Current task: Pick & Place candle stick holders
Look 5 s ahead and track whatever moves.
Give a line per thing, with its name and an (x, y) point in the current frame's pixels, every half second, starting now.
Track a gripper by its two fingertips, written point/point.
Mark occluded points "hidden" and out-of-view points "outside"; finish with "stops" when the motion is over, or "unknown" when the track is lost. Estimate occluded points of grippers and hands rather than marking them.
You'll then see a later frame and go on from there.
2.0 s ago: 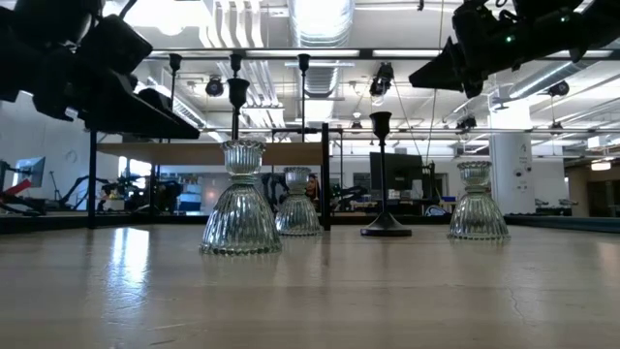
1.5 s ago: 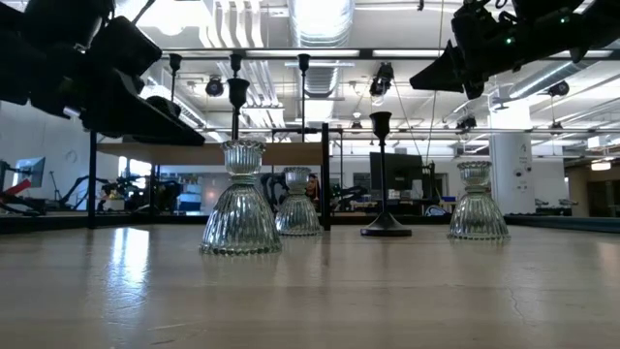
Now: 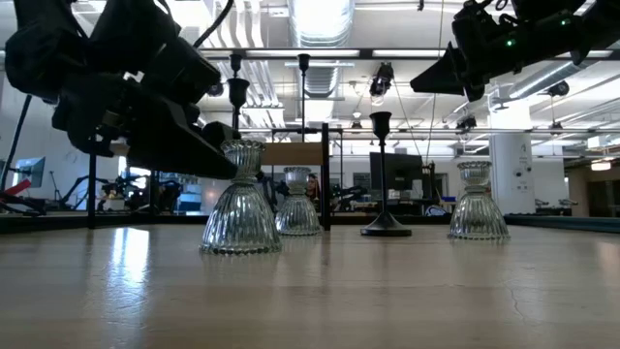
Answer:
ribbed glass candle holder: (242, 198) (238, 197) (222, 181) (190, 97) (180, 21) (187, 35) (197, 85) (201, 113) (201, 121) (201, 130) (200, 130)
robot's left gripper: (261, 181)/(235, 177) (276, 197)/(246, 191) (265, 189)/(249, 185) (235, 93)/(217, 77) (204, 14)/(199, 2) (200, 23)/(205, 22) (209, 84)/(215, 83) (206, 113)/(212, 111) (203, 126)/(210, 125) (204, 131)/(212, 130) (202, 132)/(211, 131)

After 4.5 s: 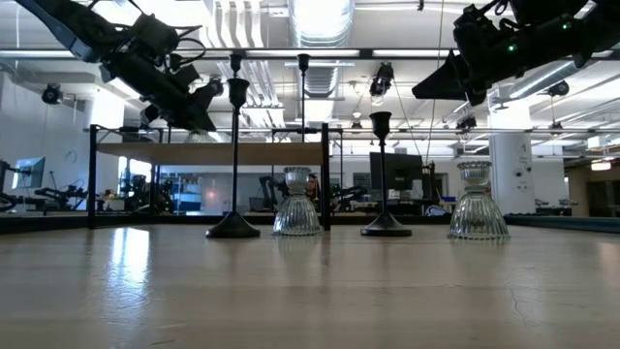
ribbed glass candle holder: (477, 202) (477, 202) (477, 202) (477, 202) (477, 202) (477, 202) (478, 202) (476, 192) (461, 142) (445, 93) (416, 61)
robot's left gripper: (204, 131)/(212, 130) (202, 132)/(211, 131) (200, 131)/(213, 130) (204, 106)/(217, 102) (212, 46)/(213, 30) outside (212, 7)/outside (218, 14)/outside (223, 22)/outside (222, 3)/outside (238, 1)/outside
robot's right gripper: (412, 92)/(414, 94) (412, 92)/(414, 94) (412, 92)/(414, 94) (412, 92)/(414, 95) (413, 95)/(414, 97) (450, 128)/(449, 133) (465, 139)/(466, 143) (470, 174)/(471, 177) (470, 171)/(471, 172) (460, 83)/(460, 83) (413, 8)/(413, 8)

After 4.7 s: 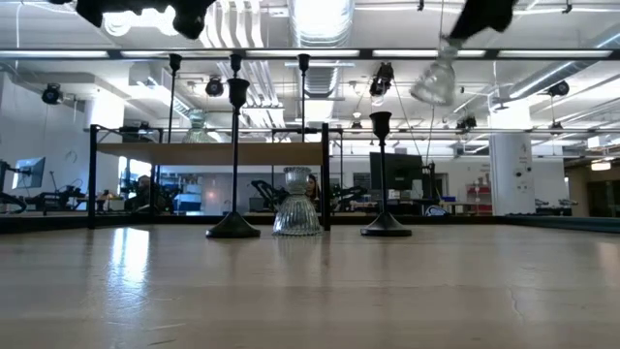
ribbed glass candle holder: (439, 73) (400, 53) (362, 33) (324, 13) (322, 11) (322, 11) (315, 18) (290, 28) (278, 58) (270, 93) (266, 113)
robot's left gripper: outside (254, 17)/(249, 13) (296, 4)/(295, 7) (330, 2)/(332, 5) (343, 2)/(346, 4) outside (337, 6)/(340, 7) (307, 17)/(312, 15) (278, 55)/(284, 51) (273, 83)/(280, 80) (274, 108)/(282, 106)
robot's right gripper: (448, 44)/(448, 44) (391, 5)/(391, 5) outside outside outside outside outside (417, 23)/(417, 26) (428, 39)/(430, 43) (432, 60)/(434, 62) (432, 60)/(435, 63)

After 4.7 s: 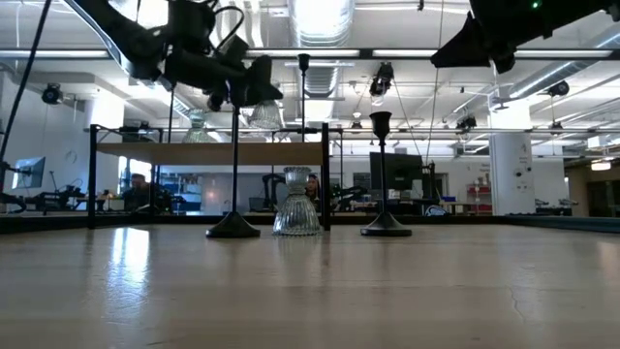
ribbed glass candle holder: (266, 107) (266, 117) (266, 127) (266, 129) stops
robot's left gripper: (272, 98)/(280, 95) (272, 115)/(280, 114) (267, 125)/(276, 124) (267, 128)/(276, 126) (268, 129)/(277, 126) (268, 129)/(278, 126) (267, 130)/(282, 125) (269, 120)/(283, 115) (266, 103)/(280, 97) (272, 47)/(279, 34) outside

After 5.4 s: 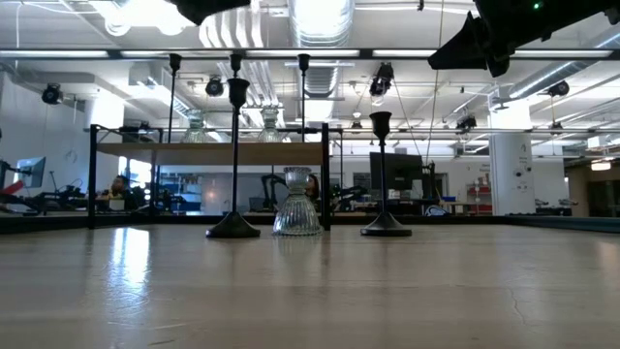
ribbed glass candle holder: (297, 202) (297, 202) (297, 202) (297, 202) (297, 202) (297, 202) (297, 202) (294, 202) (303, 202) (313, 202) (309, 171)
robot's left gripper: (248, 3)/outside (233, 14)/outside (218, 47)/(219, 47) (209, 67)/(211, 68) (203, 71)/(204, 72) (200, 65)/(202, 65) stops
robot's right gripper: (429, 62)/(431, 65) (429, 62)/(431, 64) (426, 54)/(428, 58) (374, 27)/(374, 31) (330, 105)/(326, 103) (309, 141)/(301, 134) (304, 154)/(297, 146) (294, 176)/(289, 168) (307, 182)/(303, 176) (312, 184)/(309, 180) (321, 176)/(321, 175)

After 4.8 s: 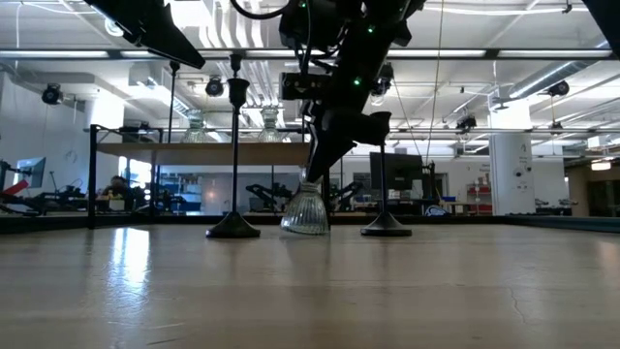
ribbed glass candle holder: (308, 202) (311, 126) (307, 59) (302, 21) (302, 20) (298, 19) (292, 18) (289, 19) (288, 20) (292, 16) (287, 8)
robot's left gripper: (200, 66)/(202, 65) (205, 62)/(202, 56) (229, 13)/outside (275, 10)/outside (304, 6)/outside (325, 28)/outside (324, 21)/outside (324, 17)/outside (320, 9)/outside (320, 5)/outside (312, 1)/outside
robot's right gripper: (309, 180)/(309, 179) (321, 116)/(320, 116) (335, 6)/(334, 6) outside outside outside outside outside outside outside (404, 33)/(392, 44)

